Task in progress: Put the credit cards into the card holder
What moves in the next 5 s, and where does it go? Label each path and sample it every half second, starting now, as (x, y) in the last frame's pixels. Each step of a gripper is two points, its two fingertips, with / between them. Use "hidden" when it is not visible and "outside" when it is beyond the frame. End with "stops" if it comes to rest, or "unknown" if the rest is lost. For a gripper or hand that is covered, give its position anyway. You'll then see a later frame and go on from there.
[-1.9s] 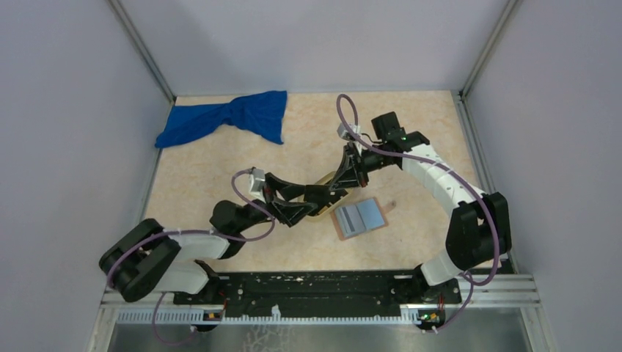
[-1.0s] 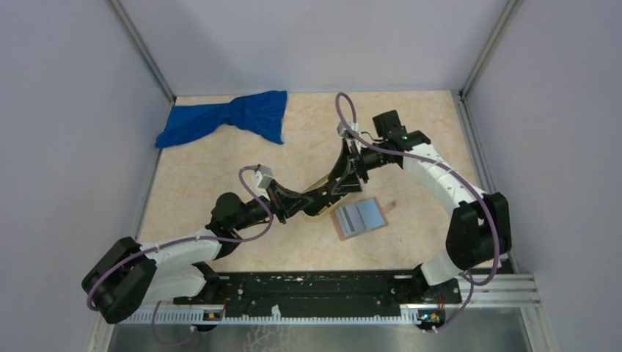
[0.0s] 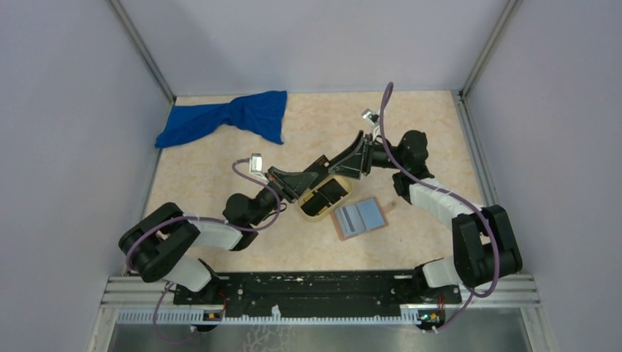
black credit card: (318, 168) (320, 167) (322, 166) (319, 192) (318, 192) (321, 189) (340, 198) (359, 206) (371, 213) stops
robot's left gripper: (317, 172)/(317, 172) (318, 168)/(318, 168) (303, 170)/(310, 183) (316, 190)/(318, 200) (318, 199)/(318, 199) (315, 193)/(316, 200) (335, 222)/(339, 225) (346, 217)/(355, 219) (345, 215)/(350, 216) (340, 215)/(343, 216) (339, 216)/(342, 216)
robot's right gripper: (328, 169)/(328, 162) (325, 165)/(325, 164) (327, 162)/(327, 162) (324, 189)/(324, 189) (323, 191)/(322, 187) (328, 182)/(328, 182) (373, 190)/(373, 190) (376, 207)/(376, 207) stops

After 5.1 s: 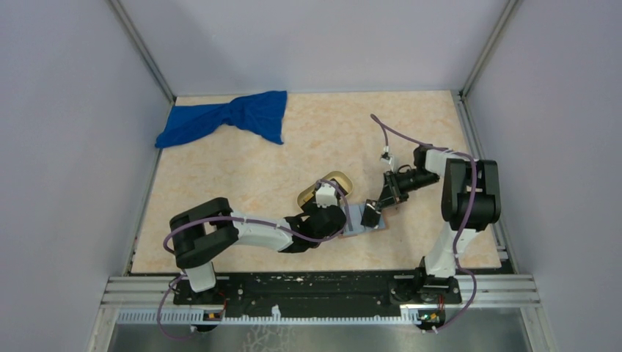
robot's left gripper: (339, 216)/(342, 216) (338, 216)/(341, 217) (338, 216)/(341, 217) (337, 217)/(340, 217) (337, 217)/(340, 217) (336, 217)/(339, 218) (337, 218)/(339, 218) (337, 218)/(339, 218) (337, 218)/(340, 218) (333, 215)/(342, 218) (364, 223)/(370, 225)
robot's right gripper: (376, 208)/(376, 208) (376, 203)/(376, 203) (376, 204)/(376, 204) (372, 213)/(372, 213) (368, 215)/(368, 215) (369, 215)/(369, 215) (369, 216)/(369, 216) (367, 217)/(367, 217) (363, 215)/(364, 215) stops

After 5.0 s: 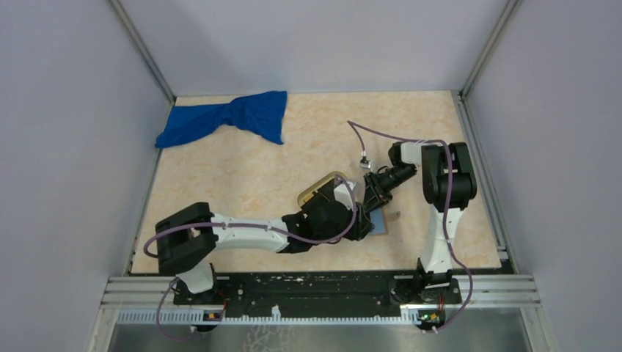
robot's left gripper: (367, 223)/(373, 225) (378, 223)/(383, 224) (379, 216)/(385, 216) (366, 216)/(373, 217) (358, 215)/(367, 217) (346, 210)/(358, 212) (310, 199)/(335, 212) (277, 201)/(297, 202) (286, 208)/(304, 203) (291, 210)/(302, 206) (297, 209)/(303, 207)
robot's right gripper: (361, 213)/(363, 213) (361, 213)/(363, 213) (361, 213)/(363, 213) (361, 213)/(363, 213) (360, 206)/(363, 205) (366, 190)/(369, 188) (365, 174)/(374, 150) (319, 174)/(323, 155) (317, 190)/(325, 183) (317, 196)/(325, 191) (312, 200)/(320, 197)

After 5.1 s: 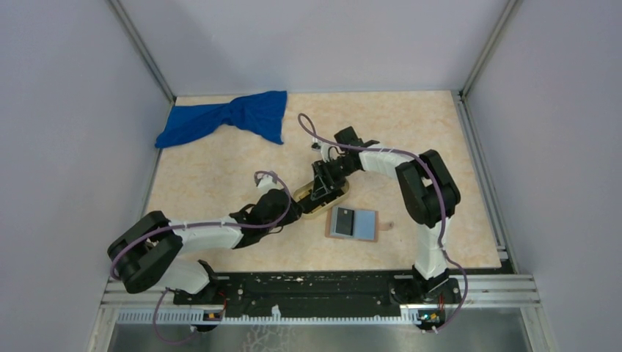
gold credit card: hidden hidden (317, 201) (317, 202) (317, 202) (320, 197) (326, 184) (329, 182) (327, 208) (327, 231) (320, 220)
robot's left gripper: (297, 209)/(302, 207) (297, 210)/(301, 208) (297, 208)/(302, 207) (299, 208)/(303, 206) (299, 208)/(303, 207) (299, 208)/(303, 206) (299, 207)/(303, 206) (290, 200)/(306, 199) (297, 217)/(304, 238) (322, 232)/(325, 255) (325, 222)/(325, 222)
robot's right gripper: (311, 199)/(319, 196) (308, 192)/(312, 191) (307, 197)/(311, 197) (307, 205)/(313, 204) (308, 201)/(313, 201) (317, 192)/(321, 192) (326, 188)/(326, 188) (336, 168)/(336, 168) (331, 222)/(331, 222) (331, 231)/(331, 230) (335, 231)/(327, 217)

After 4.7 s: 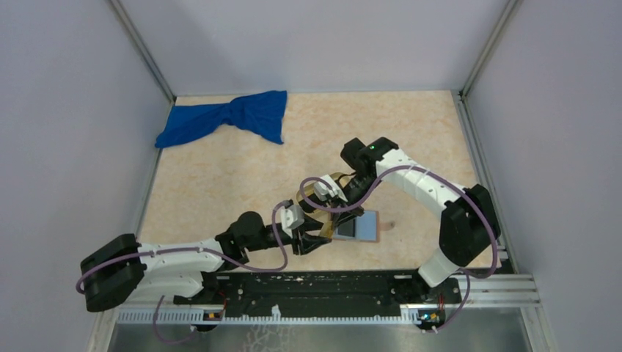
gold credit card: (327, 227) (317, 217) (314, 208) (316, 202) (317, 212) (319, 219) (320, 219) (320, 219) (320, 221) (318, 232) (317, 232)
robot's left gripper: (328, 228)/(331, 239) (317, 221)/(317, 221) (314, 203)/(314, 203) (316, 199)/(319, 203) (293, 190)/(304, 213) (308, 213)/(315, 228) (316, 222)/(316, 222) (316, 216)/(318, 220) (314, 222)/(314, 222) (310, 229)/(310, 229) (307, 230)/(307, 230)
robot's right gripper: (331, 229)/(331, 229) (336, 225)/(328, 205) (325, 221)/(320, 208) (318, 213)/(318, 212) (324, 220)/(324, 220) (327, 226)/(327, 226) (328, 226)/(328, 226) (327, 224)/(327, 223) (332, 225)/(328, 215) (355, 205)/(355, 205) (341, 199)/(341, 199)

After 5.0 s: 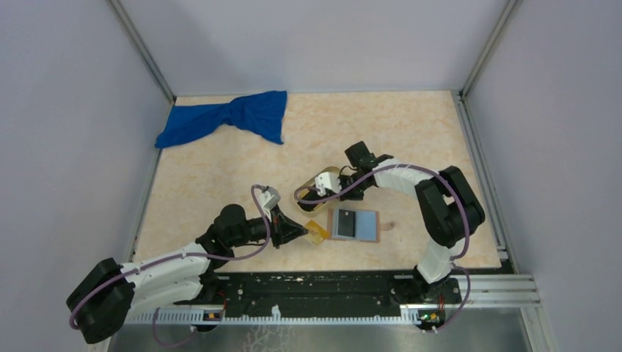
gold credit card: (317, 232) (329, 233) (339, 234) (344, 234) (345, 233) (345, 232) (344, 227) (345, 222) stops
beige oval tray: (320, 190) (313, 185) (309, 182) (308, 182) (308, 182) (308, 182) (308, 182) (308, 182) (308, 182) (308, 182) hidden
robot's left gripper: (307, 230)/(307, 230) (315, 233)/(315, 233) (332, 230)/(332, 230) (338, 229)/(338, 229) (339, 228)/(339, 228) (339, 229)/(339, 229) (339, 226)/(339, 226) (343, 219)/(343, 219) stops
robot's right gripper: (342, 199)/(342, 199) (330, 187)/(330, 187) (367, 219)/(367, 209) (368, 228)/(367, 216) (371, 235)/(367, 219) (375, 242)/(369, 223) (371, 242)/(365, 222) (372, 243)/(365, 227) stops

